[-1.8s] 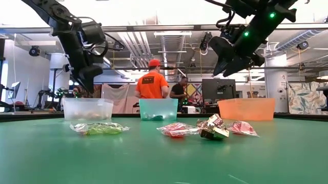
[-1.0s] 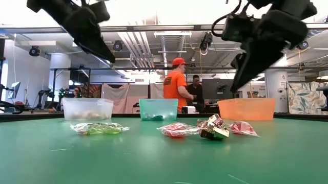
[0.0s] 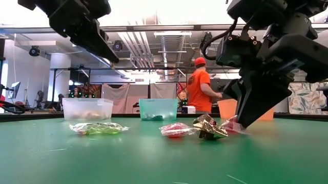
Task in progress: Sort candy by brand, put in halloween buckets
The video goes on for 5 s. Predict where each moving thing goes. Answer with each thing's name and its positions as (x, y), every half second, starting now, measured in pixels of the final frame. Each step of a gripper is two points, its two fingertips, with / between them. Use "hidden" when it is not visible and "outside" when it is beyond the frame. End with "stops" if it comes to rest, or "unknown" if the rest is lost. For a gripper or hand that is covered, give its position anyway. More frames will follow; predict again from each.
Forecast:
red candy in clear wrapper: (234, 126) (228, 74) (251, 81) hidden hidden hidden hidden hidden hidden hidden hidden
green candy in clear wrapper: (99, 128) (99, 128) (99, 128) (99, 128) (100, 126) (103, 121) (113, 107) (144, 67) (158, 121) (156, 121) (154, 121)
robot's left gripper: (118, 61)/(115, 59) (118, 74)/(114, 72) (121, 77)/(117, 75) (97, 94)/(89, 88) (102, 121)/(88, 116) (104, 127)/(99, 126) (112, 98)/(112, 98) (144, 45)/(144, 45) (156, 42)/(156, 42) (157, 85)/(158, 86) (160, 58)/(160, 58)
robot's right gripper: (239, 131)/(238, 131) (234, 75)/(234, 75) (250, 81)/(253, 81) (243, 82)/(252, 82) (238, 80)/(246, 80) (233, 77)/(242, 78) (233, 77)/(241, 77) (200, 43)/(199, 49) (171, 55)/(172, 53) (184, 91)/(181, 90) (166, 130)/(166, 125)

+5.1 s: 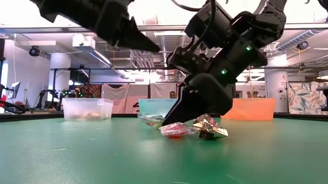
green candy in clear wrapper: (153, 121) (199, 85) (239, 78) hidden hidden hidden hidden hidden hidden hidden hidden
red candy in clear wrapper: (177, 130) (177, 130) (177, 130) (177, 130) (177, 130) (177, 130) (177, 128) (178, 106) (178, 74) (172, 67) (173, 64)
robot's left gripper: (159, 51)/(159, 51) (142, 34)/(142, 33) (140, 27)/(140, 26) (135, 39)/(133, 38) (155, 83)/(151, 82) (182, 98)/(172, 95) (180, 125)/(172, 124) (177, 121)/(176, 121) (176, 66)/(176, 66) (170, 63)/(170, 63) (175, 54)/(175, 55)
robot's right gripper: (165, 131)/(164, 128) (205, 88)/(205, 87) (241, 78)/(242, 78) (231, 81)/(237, 81) (213, 64)/(214, 72) (227, 68)/(224, 77) (228, 89)/(224, 96) (225, 86)/(221, 93) (190, 72)/(195, 83) (176, 58)/(183, 74) (173, 62)/(174, 65)

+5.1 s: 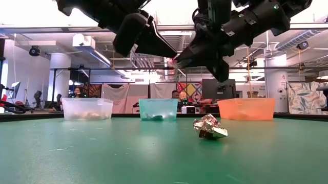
red candy in clear wrapper: (173, 63) (225, 71) hidden hidden hidden hidden hidden hidden hidden hidden hidden
gold foil-wrapped chocolate: (210, 128) (210, 128) (210, 128) (210, 128) (211, 128) (214, 128) (217, 128) (219, 128) (221, 129) (227, 133) (218, 127)
robot's left gripper: (175, 53)/(175, 55) (166, 36)/(167, 38) (167, 54)/(162, 54) (196, 86)/(188, 86) (207, 101)/(204, 102) (218, 118)/(215, 118) (216, 120)/(216, 120) (210, 100)/(209, 100) (231, 103)/(221, 104) (243, 125)/(232, 124) (234, 124)/(233, 123)
robot's right gripper: (174, 64)/(175, 65) (227, 76)/(227, 76) (244, 93)/(248, 91) (217, 85)/(228, 83) (215, 83)/(226, 80) (217, 84)/(227, 81) (217, 86)/(228, 83) stops

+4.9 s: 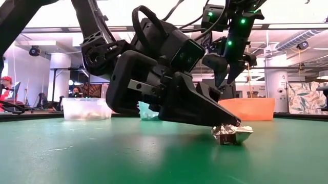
gold foil-wrapped chocolate: (232, 133) (165, 102) (132, 107) (100, 112) (87, 114) stops
robot's left gripper: (235, 124)/(234, 124) (176, 98)/(176, 98) (122, 73)/(122, 73) (97, 85)/(98, 86) (100, 76)/(102, 76) (86, 32)/(83, 28) (90, 57)/(87, 53) (91, 61)/(88, 57) stops
robot's right gripper: (218, 87)/(228, 84) (219, 89)/(229, 85) (220, 92)/(231, 89) (217, 91)/(228, 89) (194, 75)/(200, 76) (231, 50)/(230, 57) (266, 40)/(257, 46) (266, 47)/(257, 52) stops

